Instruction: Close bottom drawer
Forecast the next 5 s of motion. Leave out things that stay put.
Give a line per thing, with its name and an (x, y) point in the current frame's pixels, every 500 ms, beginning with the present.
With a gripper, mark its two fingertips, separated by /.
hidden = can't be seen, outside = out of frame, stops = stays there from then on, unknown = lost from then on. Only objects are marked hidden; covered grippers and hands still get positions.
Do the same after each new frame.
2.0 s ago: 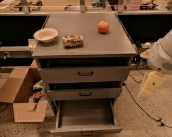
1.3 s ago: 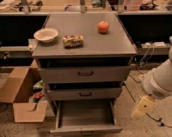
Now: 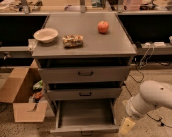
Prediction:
robot gripper with yellow fingers: (121, 135)/(123, 102) (117, 136)/(119, 109) (114, 136)/(115, 116) (109, 136)/(110, 123) (106, 136)/(107, 131) (104, 136)/(105, 136) (104, 136)/(104, 136) (103, 136)/(102, 135) (103, 136)/(102, 134) (103, 135)/(102, 132) (103, 134)/(102, 131)

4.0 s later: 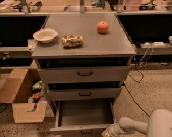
grey drawer with black handle: (86, 116) (86, 115) (86, 114) (86, 113) (86, 112) (86, 111) (86, 109) (86, 108) (86, 106) (86, 104) (85, 103)
robot gripper with yellow fingers: (103, 136)/(102, 134) (103, 135)/(102, 132) (103, 134)/(102, 131) (103, 132)/(102, 129) (103, 130)/(102, 128) (102, 129)/(101, 126) (102, 127)/(101, 124) (100, 125)/(99, 122) (97, 123)/(96, 120) (94, 119)/(93, 117) (94, 119)/(93, 116)

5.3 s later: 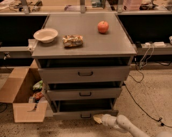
robot gripper with yellow fingers: (94, 119)/(94, 116) (97, 118)/(96, 116) (98, 117)/(98, 114) (99, 116)/(99, 113) (99, 115)/(99, 112) (100, 114)/(99, 111) (100, 113)/(99, 111) (101, 115)/(101, 112) (104, 115)/(104, 112) (106, 114)/(106, 112) (106, 113)/(106, 111)

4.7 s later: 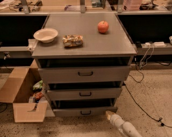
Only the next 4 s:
grey drawer with black handle: (85, 101) (85, 100) (85, 100) (85, 99) (85, 99) (85, 98) (85, 98) stops
robot gripper with yellow fingers: (106, 114)/(107, 111) (105, 113)/(106, 110) (105, 112)/(106, 110) (105, 111)/(105, 109) (104, 111)/(105, 108) (104, 110)/(105, 108) (104, 110)/(105, 108) (104, 109)/(104, 106) (103, 108)/(104, 106)

